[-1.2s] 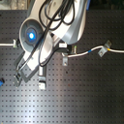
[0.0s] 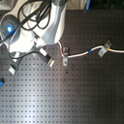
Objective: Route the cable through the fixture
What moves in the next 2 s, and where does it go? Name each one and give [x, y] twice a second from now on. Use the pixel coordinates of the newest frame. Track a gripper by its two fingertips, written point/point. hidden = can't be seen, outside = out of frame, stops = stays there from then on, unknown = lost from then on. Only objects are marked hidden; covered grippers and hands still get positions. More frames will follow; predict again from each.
robot's right gripper: [36, 45]/[37, 45] [39, 52]/[40, 52] [36, 50]/[37, 50] [36, 48]/[37, 48] [36, 44]/[37, 43]

